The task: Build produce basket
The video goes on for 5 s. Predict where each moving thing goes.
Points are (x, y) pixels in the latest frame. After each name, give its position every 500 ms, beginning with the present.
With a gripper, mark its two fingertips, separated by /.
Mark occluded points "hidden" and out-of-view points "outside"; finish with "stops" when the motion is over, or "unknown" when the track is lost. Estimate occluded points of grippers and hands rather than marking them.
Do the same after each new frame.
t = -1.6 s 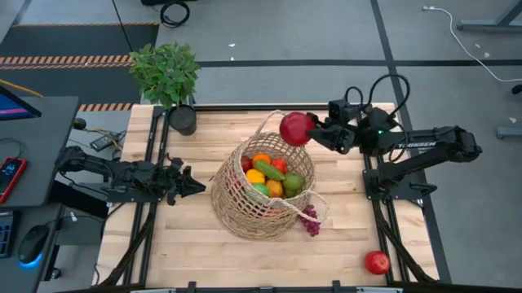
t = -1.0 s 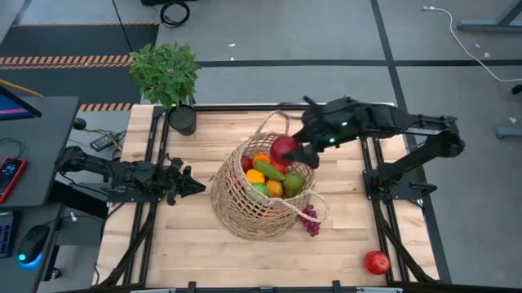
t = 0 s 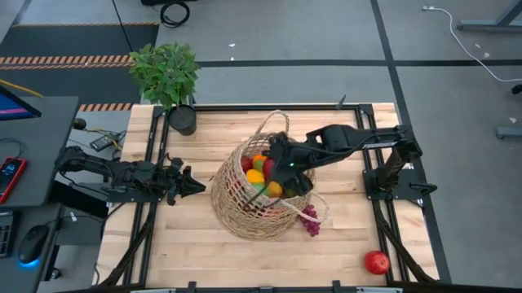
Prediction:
dark red pomegranate: (275, 168) (279, 167) (283, 166) (286, 166) (290, 165) stops
right gripper: (277, 178)/(272, 160) (282, 178)/(274, 159) (286, 177)/(276, 158) (290, 178)/(279, 156) (294, 181)/(281, 154) (295, 234)/(287, 200) (330, 257)/(321, 226) (370, 269)/(348, 248) (385, 271)/(361, 256) (384, 269)/(362, 253) (377, 265)/(357, 249)

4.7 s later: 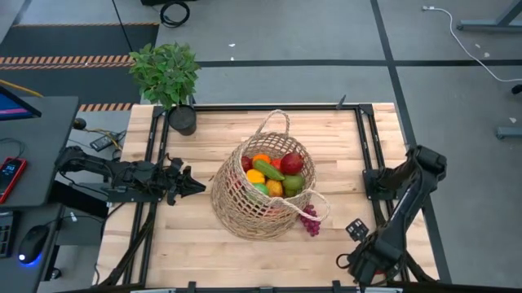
bright red pomegranate: (377, 262) (365, 254) (352, 246) (340, 238) (342, 234) (342, 232) (343, 233) hidden (357, 243) (329, 203) (293, 175)
right gripper: (383, 269)/(362, 251) (374, 263)/(353, 247) (365, 258)/(344, 243) (356, 253)/(334, 238) (353, 245)/(332, 231) (352, 241)/(333, 228) (352, 239)/(334, 226) (357, 243)/(340, 230) (368, 249)/(346, 228) (336, 216)/(327, 187) (297, 185)/(297, 158)

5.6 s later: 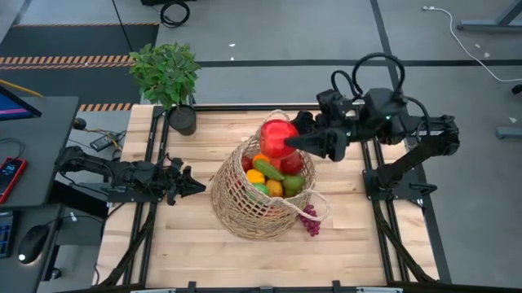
bright red pomegranate: (278, 138) (277, 133) (268, 142) (270, 155) (279, 163) (282, 164) (283, 165) (286, 164) (288, 175) (290, 186) (291, 196)
right gripper: (285, 142)/(289, 125) (281, 136)/(285, 119) (268, 143)/(275, 128) (266, 157)/(276, 145) (272, 165)/(284, 155) (276, 167)/(288, 156) (276, 168)/(289, 157) (278, 168)/(294, 158) (279, 169)/(296, 158) stops

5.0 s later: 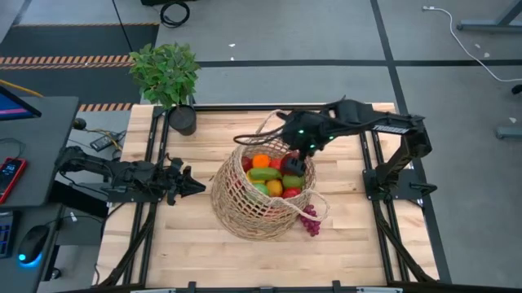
purple grape bunch: (309, 219) (309, 219) (309, 219) (309, 219) (309, 219) (309, 219) (309, 219) (308, 218) (309, 216) (329, 205) (347, 181)
right gripper: (282, 171)/(299, 159) (306, 180)/(322, 167) (324, 194)/(335, 180) (334, 214)/(333, 199) (343, 234)/(331, 219) (334, 235)/(322, 218) (321, 230)/(311, 213) (314, 224)/(305, 212) (312, 220)/(306, 212) (333, 209)/(326, 201) (350, 186)/(344, 178)

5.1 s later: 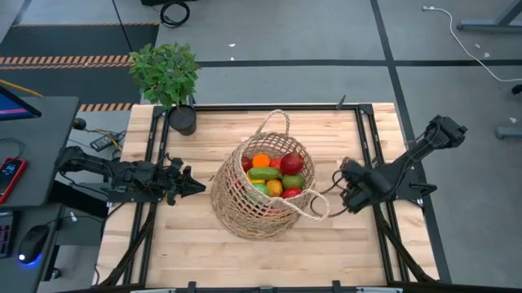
purple grape bunch: (350, 176) (352, 152) (354, 133) (327, 120) (307, 111) (286, 129) (268, 169) (266, 175) (289, 168) (276, 189) (276, 191)
right gripper: (353, 181)/(347, 173) (353, 157)/(349, 149) (353, 139)/(350, 130) (324, 128)/(324, 119) (300, 121)/(305, 111) (281, 142)/(286, 132) (266, 182)/(270, 172) (270, 184)/(272, 173) (284, 168)/(288, 159) (278, 190)/(281, 180) (296, 160)/(295, 151)

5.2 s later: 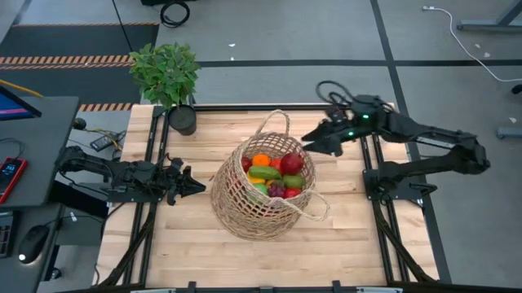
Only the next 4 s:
right gripper: (303, 148)/(301, 139) (316, 137)/(316, 135) (325, 142)/(325, 140) (330, 144)/(331, 142) (324, 156)/(325, 149) stops

